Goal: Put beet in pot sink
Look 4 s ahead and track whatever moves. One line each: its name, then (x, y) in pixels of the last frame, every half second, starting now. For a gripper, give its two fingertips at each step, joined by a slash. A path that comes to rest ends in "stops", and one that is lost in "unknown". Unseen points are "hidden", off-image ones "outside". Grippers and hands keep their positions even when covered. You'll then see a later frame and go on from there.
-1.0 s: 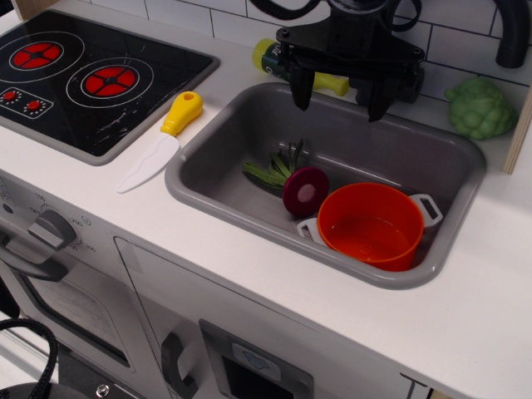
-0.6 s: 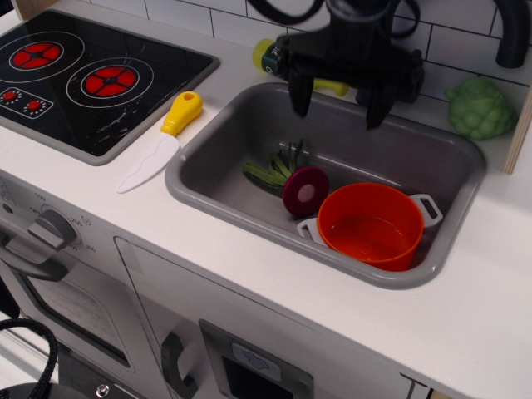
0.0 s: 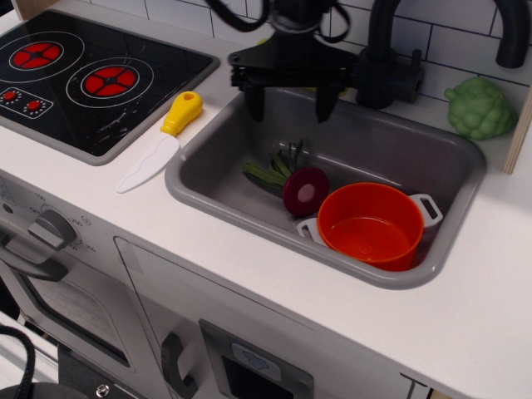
purple toy beet with green leaves: (294, 181) (294, 181) (294, 181) (296, 184) (298, 189) (315, 146) (348, 149) (369, 180) (352, 213)
black robot gripper: (258, 121)/(322, 121) (244, 145)/(304, 141) (254, 175)/(310, 165) (260, 187)/(303, 173) (278, 185)/(293, 179) (294, 144)/(309, 138) (326, 145)/(342, 140) (345, 166)/(367, 160) (326, 170)/(374, 161)

